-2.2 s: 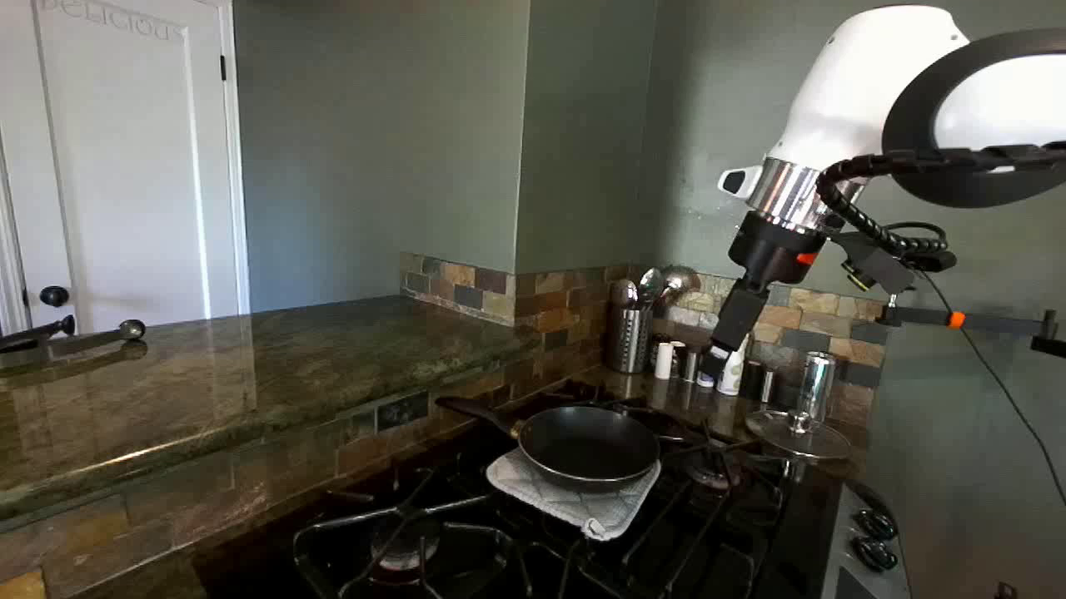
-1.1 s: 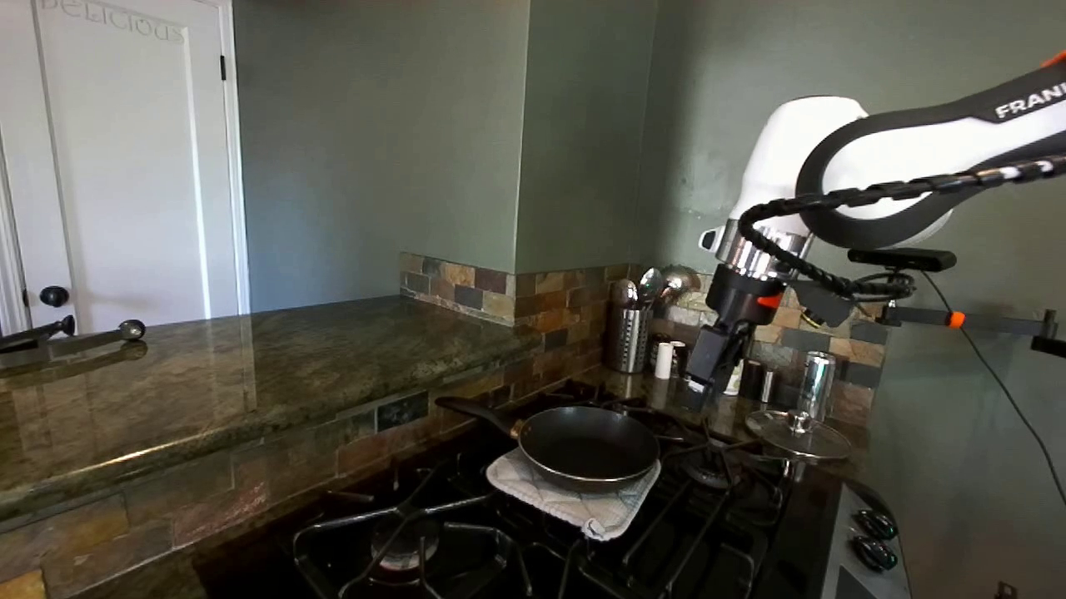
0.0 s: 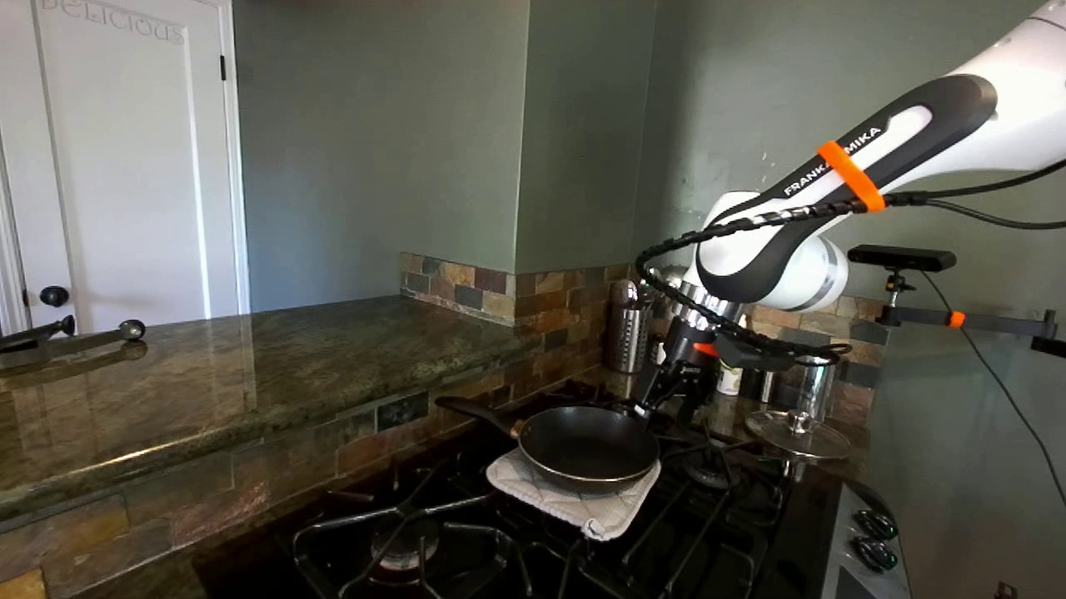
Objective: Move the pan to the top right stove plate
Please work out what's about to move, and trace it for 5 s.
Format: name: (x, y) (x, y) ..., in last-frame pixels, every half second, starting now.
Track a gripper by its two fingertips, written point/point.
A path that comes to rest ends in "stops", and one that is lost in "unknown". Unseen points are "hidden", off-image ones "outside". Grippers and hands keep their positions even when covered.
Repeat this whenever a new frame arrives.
black frying pan: (581, 446) (581, 446) (581, 446) (580, 446) (577, 445) (575, 443) (575, 443) (581, 437) (593, 425) (608, 410) (619, 400)
gripper: (679, 429)/(642, 433) (668, 436)/(628, 435) (654, 444)/(624, 441) (641, 446)/(635, 446) (635, 437)/(632, 436) (629, 433)/(626, 432) (625, 437)/(623, 436) (630, 435)/(628, 434) (639, 433)/(637, 431) (654, 418)/(652, 417) (668, 411)/(666, 409)

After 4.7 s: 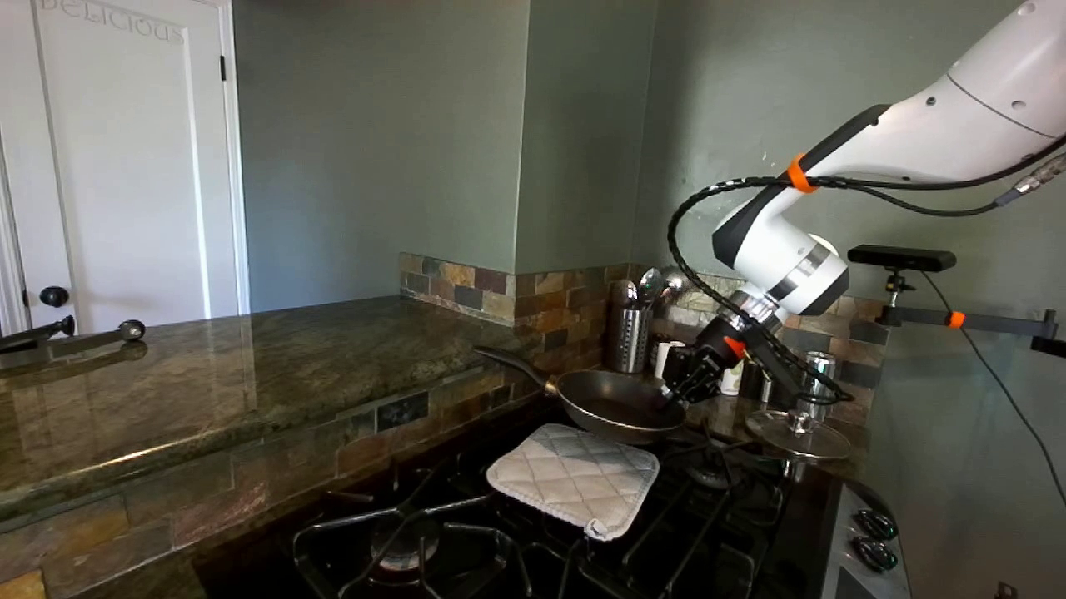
gripper: (661, 413)/(658, 411) (671, 410)/(669, 408) (674, 403)/(672, 401) (671, 401)/(669, 399) (664, 402)/(661, 400) (661, 408)/(659, 406) (662, 412)/(660, 410) (664, 415)/(662, 414) (669, 413)/(667, 412) (677, 413)/(675, 411) (689, 416)/(685, 414)

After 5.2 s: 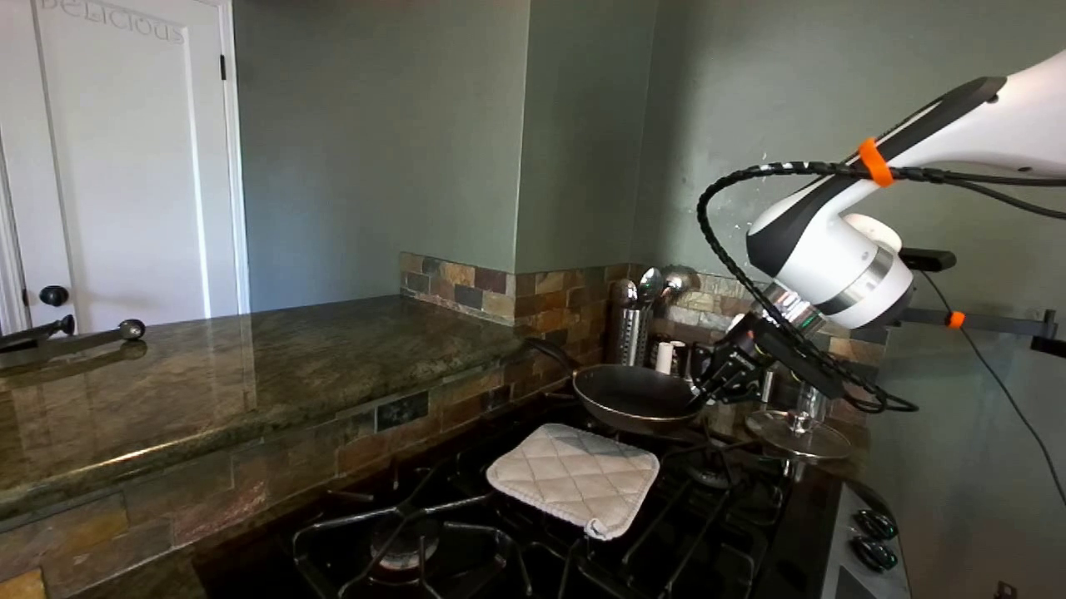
gripper: (690, 411)/(687, 409) (693, 406)/(690, 404) (700, 401)/(697, 399) (690, 403)/(686, 401) (685, 409)/(682, 406) (685, 411)/(682, 408) (680, 415)/(677, 413) (667, 413)/(665, 410) (664, 416)/(661, 413) (661, 417)/(659, 414) (659, 417)/(643, 402)

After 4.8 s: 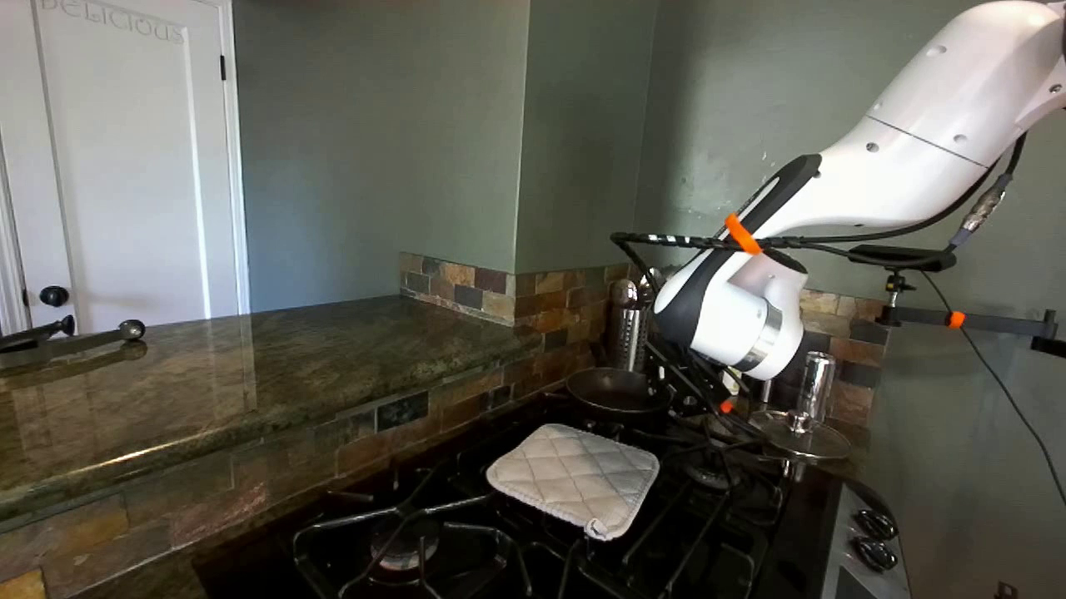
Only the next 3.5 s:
gripper: (660, 417)/(649, 406) (660, 418)/(637, 396) (667, 425)/(630, 391) (688, 422)/(643, 394) (724, 376)/(673, 361) (742, 333)/(694, 331) (728, 311)/(683, 310) (724, 313)/(679, 311)

